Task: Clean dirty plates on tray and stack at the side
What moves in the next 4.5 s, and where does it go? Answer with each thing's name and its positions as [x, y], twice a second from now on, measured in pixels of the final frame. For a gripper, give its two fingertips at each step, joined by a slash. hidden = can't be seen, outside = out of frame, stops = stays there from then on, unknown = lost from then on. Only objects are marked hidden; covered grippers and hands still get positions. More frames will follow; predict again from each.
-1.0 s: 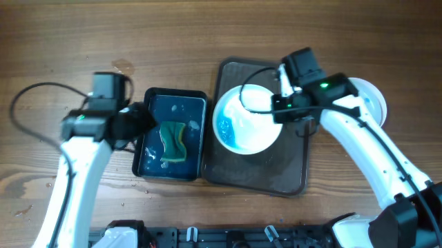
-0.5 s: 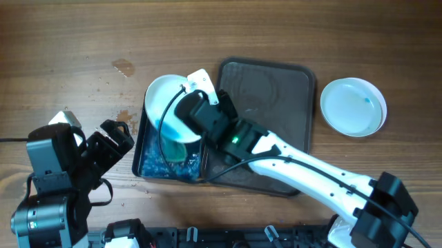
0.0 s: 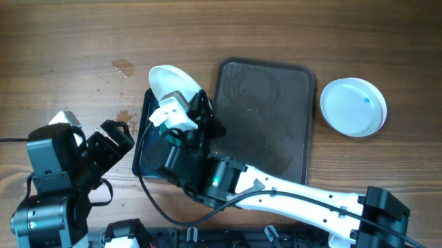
white plate: [180, 95] [188, 89] [299, 99] [354, 106] stops
robot's left gripper: [96, 151]/[125, 125] [96, 151]/[125, 125] [137, 131]/[171, 122] [140, 130]/[174, 121] [140, 130]/[174, 121] [140, 130]/[174, 121] [140, 130]/[174, 121] [122, 124]/[160, 130] [135, 127]/[170, 135] [138, 130]/[172, 138]
robot's right gripper: [202, 91]/[202, 91] [206, 86]/[206, 86] [377, 104]/[377, 104] [341, 83]/[358, 89] [318, 95]/[361, 89] [307, 128]/[342, 124] stops

